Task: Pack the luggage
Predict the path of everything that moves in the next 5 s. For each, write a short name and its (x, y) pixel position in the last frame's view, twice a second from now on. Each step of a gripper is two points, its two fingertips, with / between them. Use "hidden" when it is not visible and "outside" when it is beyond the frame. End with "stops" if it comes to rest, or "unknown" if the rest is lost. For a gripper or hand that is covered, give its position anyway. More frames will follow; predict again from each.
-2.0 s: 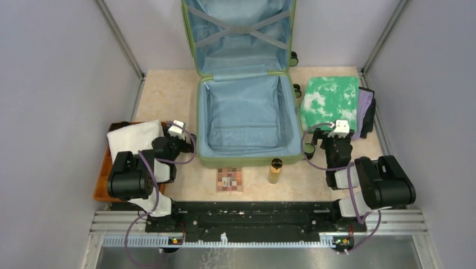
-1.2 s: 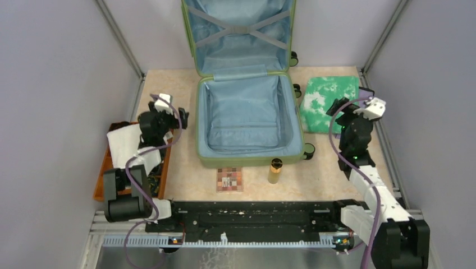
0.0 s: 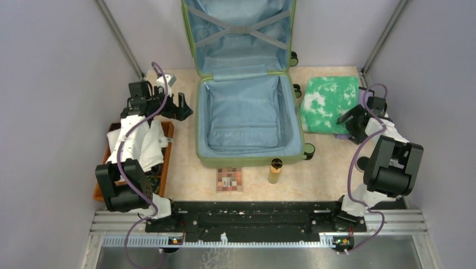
green tie-dye garment: (329, 104) (329, 104) (329, 103) (329, 103) (329, 102) (329, 100) (327, 89) (322, 70) (292, 76) (262, 84) (231, 91)
robot's left gripper: (177, 107)/(192, 111) (181, 109)/(196, 115) (181, 109)/(196, 116) (182, 112)/(197, 118) (181, 112)/(197, 119) (182, 113)/(198, 120) (182, 111)/(197, 118) (181, 109)/(196, 116) stops
robot's right gripper: (338, 124)/(349, 138) (337, 122)/(344, 132) (333, 119)/(342, 132) (322, 120)/(331, 134) (321, 119)/(328, 133) (323, 118)/(325, 122) (327, 96)/(328, 97) (323, 58)/(324, 59) (279, 46)/(280, 47) (239, 62)/(240, 63) (231, 88)/(232, 89)

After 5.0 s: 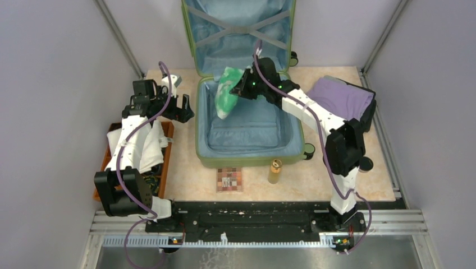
green tie-dye garment: (229, 91) (236, 108) (242, 122) stops
robot's left gripper: (177, 108)/(194, 114) (177, 108)/(194, 114) (179, 108)/(195, 114) (201, 104)/(215, 114) (219, 112)/(231, 123) (226, 123)/(237, 135) (225, 127)/(237, 139) (219, 121)/(230, 135) (201, 103)/(216, 116) (201, 108)/(215, 120) (201, 110)/(213, 121)
robot's right gripper: (231, 93)/(232, 93) (238, 125)/(239, 125) (239, 129)/(250, 133) (251, 115)/(269, 118) (254, 106)/(263, 107) (247, 106)/(253, 106) (254, 116)/(260, 117) (252, 130)/(261, 131) (322, 68)/(340, 80) (347, 102)/(359, 116) (350, 110)/(363, 123)

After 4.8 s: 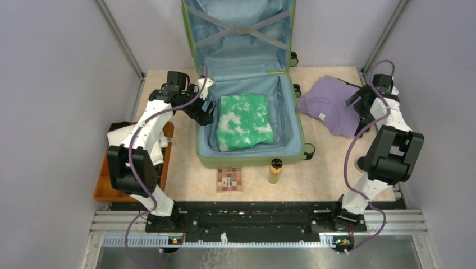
purple shirt: (337, 106) (335, 106) (334, 105) (334, 105) (334, 105) (334, 105) (334, 104) (333, 103) (331, 98) (327, 91) (323, 74)
robot's right gripper: (349, 107)/(362, 120) (347, 114)/(359, 126) (341, 118)/(352, 129) (341, 110)/(349, 119) (342, 121)/(355, 134) (341, 121)/(353, 133) (338, 117)/(347, 128) (335, 116)/(341, 124) (337, 118)/(337, 118) (341, 95)/(341, 95) (335, 57)/(335, 58)

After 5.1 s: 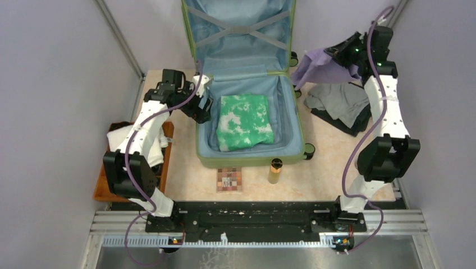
purple shirt: (322, 68) (274, 63) (245, 85) (237, 105) (238, 117) (239, 120) (239, 120) (243, 118) (247, 117) (246, 116) (245, 114)
robot's left gripper: (196, 107)/(210, 118) (178, 98)/(195, 105) (174, 98)/(192, 104) (176, 100)/(194, 106) (179, 101)/(196, 107) (191, 101)/(206, 110) (205, 105)/(219, 115) (213, 113)/(227, 123) (221, 121)/(234, 132) (221, 117)/(233, 129) (197, 103)/(212, 112)
robot's right gripper: (325, 52)/(325, 52) (272, 45)/(272, 45) (231, 74)/(231, 74) (237, 111)/(238, 111) (245, 125)/(261, 124) (259, 116)/(274, 118) (262, 121)/(267, 122) (263, 97)/(263, 97) (269, 103)/(269, 102) (264, 92)/(277, 91) (237, 103)/(253, 100)

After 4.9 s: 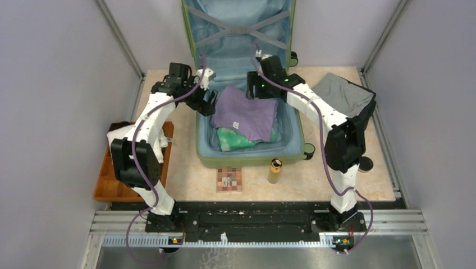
robot's left gripper: (201, 102)/(215, 112) (173, 102)/(189, 107) (158, 105)/(174, 107) (160, 107)/(175, 110) (160, 106)/(175, 110) (161, 108)/(176, 111) (158, 106)/(174, 109) stops
robot's right gripper: (246, 97)/(260, 96) (216, 127)/(232, 117) (224, 120)/(231, 116) (230, 112)/(231, 111) (226, 115)/(238, 111) (219, 118)/(234, 109) (221, 124)/(234, 114) (219, 125)/(233, 115) (221, 125)/(231, 116) (227, 115)/(227, 115) (227, 113)/(227, 113)

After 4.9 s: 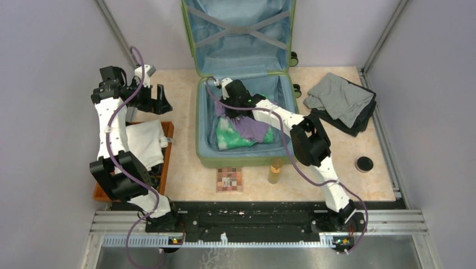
robot's left gripper: (155, 104)/(171, 108) (155, 104)/(171, 108) (155, 105)/(171, 109) (159, 107)/(174, 111) (162, 112)/(176, 116) (162, 113)/(177, 116) (161, 112)/(176, 116) (162, 112)/(176, 116) (168, 111)/(181, 115) stops
robot's right gripper: (227, 114)/(228, 113) (225, 112)/(225, 111) (221, 128)/(235, 118) (224, 116)/(225, 116) (224, 127)/(230, 128) (225, 124)/(232, 125) (251, 89)/(268, 92) (356, 76)/(369, 91) (358, 80)/(369, 94) (364, 86)/(376, 99) (359, 92)/(370, 103)

